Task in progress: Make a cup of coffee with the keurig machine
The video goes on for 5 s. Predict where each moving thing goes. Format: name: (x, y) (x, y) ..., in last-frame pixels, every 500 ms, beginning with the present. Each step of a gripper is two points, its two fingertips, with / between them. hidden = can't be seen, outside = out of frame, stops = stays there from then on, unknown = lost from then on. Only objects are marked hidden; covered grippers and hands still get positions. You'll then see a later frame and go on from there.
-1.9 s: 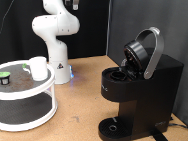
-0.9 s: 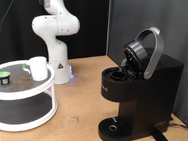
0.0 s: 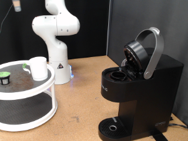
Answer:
black coffee pod with green top: (5, 78) (5, 78) (5, 78) (5, 78) (5, 78) (5, 78) (5, 78) (4, 78) (4, 75) (4, 70) (4, 66)
robot gripper: (18, 11)/(16, 8) (12, 14)/(11, 11) (13, 26)/(4, 22) (11, 39)/(2, 36) (9, 53)/(0, 50) (11, 58)/(0, 58) (11, 65)/(0, 67) (11, 74)/(0, 77) (10, 75)/(0, 77) (9, 70)/(0, 72) (8, 64)/(0, 66)

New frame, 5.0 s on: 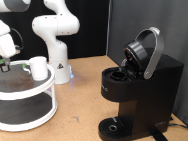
black coffee pod with green top: (4, 66) (21, 65) (33, 61) (52, 46) (67, 39) (76, 37) (93, 36) (109, 35) (112, 50) (114, 62) (116, 69)
robot gripper: (8, 64)/(0, 66) (21, 63)/(18, 62) (32, 59)/(31, 58) (52, 45)/(50, 43) (66, 38)/(64, 36) (76, 37)/(74, 34) (94, 35)/(90, 33) (111, 35)/(106, 33) (114, 49)/(109, 47) (117, 62)/(112, 59) (120, 69)/(114, 65)

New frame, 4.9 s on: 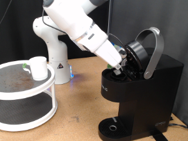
black coffee pod with green top: (116, 68) (117, 72) (118, 76) stops
robot gripper: (120, 68)/(114, 65) (122, 72)/(115, 68) (124, 76)/(118, 69) (122, 63)/(117, 57) (121, 46)/(115, 44) (126, 19)/(115, 21) (139, 12)/(125, 15) (159, 11)/(142, 13) (170, 14)/(156, 16) (175, 20)/(166, 21) (171, 28)/(166, 28)

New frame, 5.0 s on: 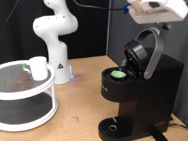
keurig lid with silver handle: (143, 53) (136, 57) (130, 61) (127, 64) (125, 68) (125, 69) (125, 69) stops
robot gripper: (171, 28)/(166, 28) (153, 37)/(148, 37) (135, 47)/(129, 47) (125, 55)/(119, 55) (120, 63)/(115, 62) (119, 62)/(114, 61) (117, 60)/(113, 61) (116, 59)/(112, 60) (113, 53)/(110, 53) (108, 47)/(106, 46) (99, 45)/(97, 44)

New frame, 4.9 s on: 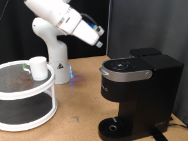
robot gripper: (101, 46)/(99, 44) (89, 42)/(88, 41) (78, 39)/(76, 37) (66, 33)/(65, 32) (52, 28)/(52, 27) (41, 24)/(41, 23) (31, 28)/(32, 26) (23, 35)/(24, 33) (21, 44)/(22, 41) (19, 53)/(20, 50) (22, 60)/(23, 57)

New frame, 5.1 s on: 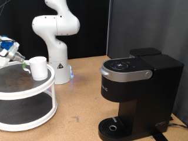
white mug with green-taped handle: (37, 68) (37, 68) (37, 68) (37, 68) (37, 68) (37, 68) (37, 68) (39, 67) (40, 66) (40, 61) (41, 52)
robot gripper: (23, 61)/(24, 58) (19, 43)/(20, 41) (17, 42)/(19, 37) (15, 46)/(19, 40) (18, 59)/(24, 50) (25, 69)/(29, 58) (30, 73)/(33, 62) (32, 72)/(33, 65) (33, 70)/(34, 67) (33, 65)/(34, 63) (34, 56)/(35, 54)

